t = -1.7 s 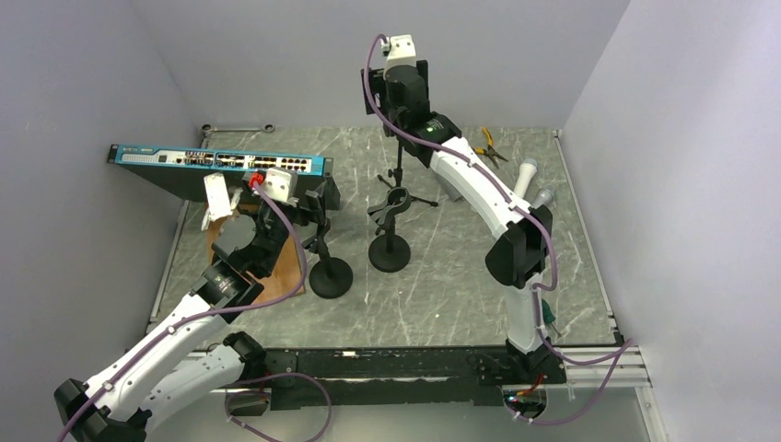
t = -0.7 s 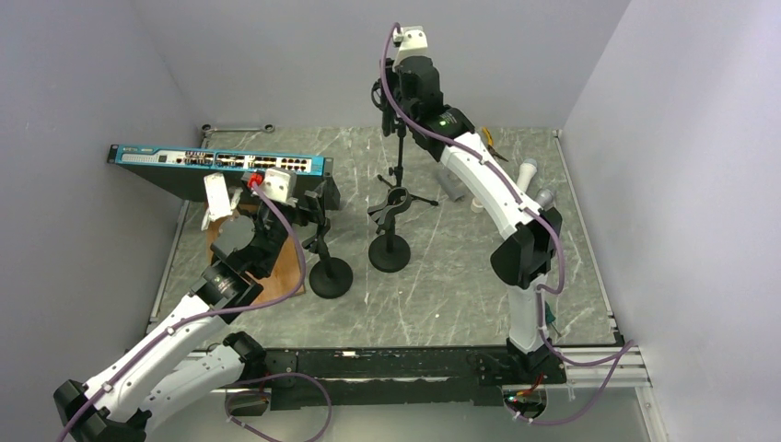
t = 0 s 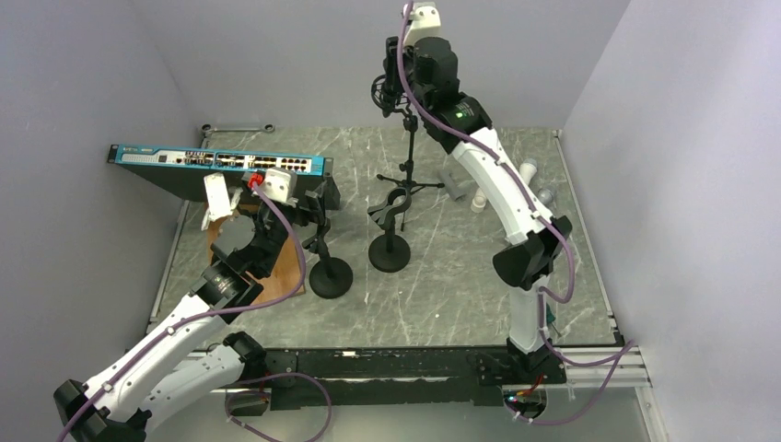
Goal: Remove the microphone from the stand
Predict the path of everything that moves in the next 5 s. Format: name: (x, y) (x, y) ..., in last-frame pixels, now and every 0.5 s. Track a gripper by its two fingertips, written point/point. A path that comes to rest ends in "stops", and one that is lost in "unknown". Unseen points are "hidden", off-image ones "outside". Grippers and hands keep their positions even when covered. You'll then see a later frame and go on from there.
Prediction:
black handheld microphone: (389, 77) hidden hidden (502, 222) (495, 236) (487, 253) stops
robot's right gripper: (388, 61)/(405, 59) (457, 27)/(479, 27) (499, 112)/(520, 113) (501, 178)/(518, 178) (480, 211)/(494, 210) (479, 220)/(492, 219) (471, 222)/(499, 220) (418, 162)/(445, 162) (399, 154)/(410, 152) (409, 152)/(409, 151) (412, 173)/(420, 161)

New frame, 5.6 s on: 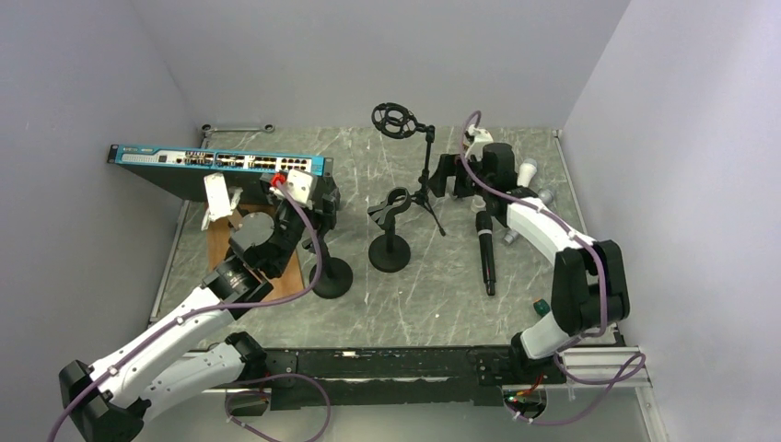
robot's right gripper: (427, 183)/(455, 180) (420, 180)/(440, 195) (416, 174)/(424, 187) (416, 177)/(417, 180) (420, 176)/(424, 180) (427, 173)/(433, 175) (428, 200)/(457, 207) (435, 181)/(449, 202) (429, 172)/(432, 188) (429, 170)/(429, 173) (431, 169)/(434, 172)

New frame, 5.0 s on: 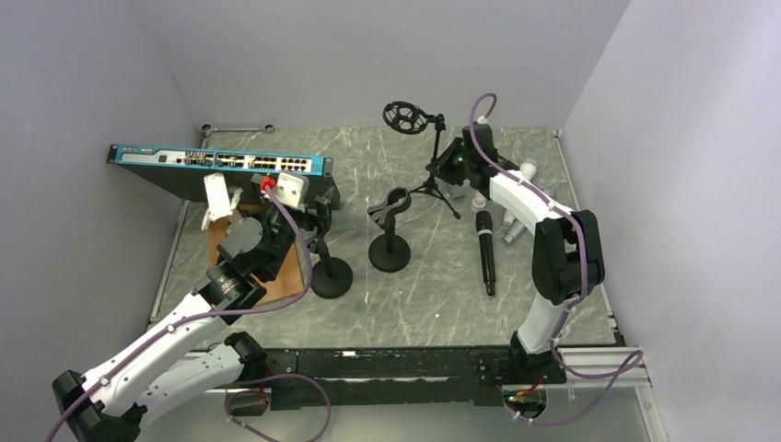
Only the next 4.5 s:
robot's left gripper: (292, 172)/(332, 186) (293, 172)/(332, 186) (293, 172)/(332, 187) (293, 172)/(333, 187) (293, 172)/(333, 187) (296, 173)/(335, 187) (297, 173)/(336, 188) (290, 171)/(332, 186) (236, 175)/(278, 191) (207, 203)/(244, 227)
robot's right gripper: (431, 169)/(434, 172) (426, 172)/(446, 183) (453, 160)/(475, 179) (452, 99)/(465, 116) (441, 121)/(453, 139) (440, 144)/(456, 162) (455, 155)/(480, 170) (482, 156)/(515, 163) (507, 177)/(543, 179) (513, 206)/(548, 209)

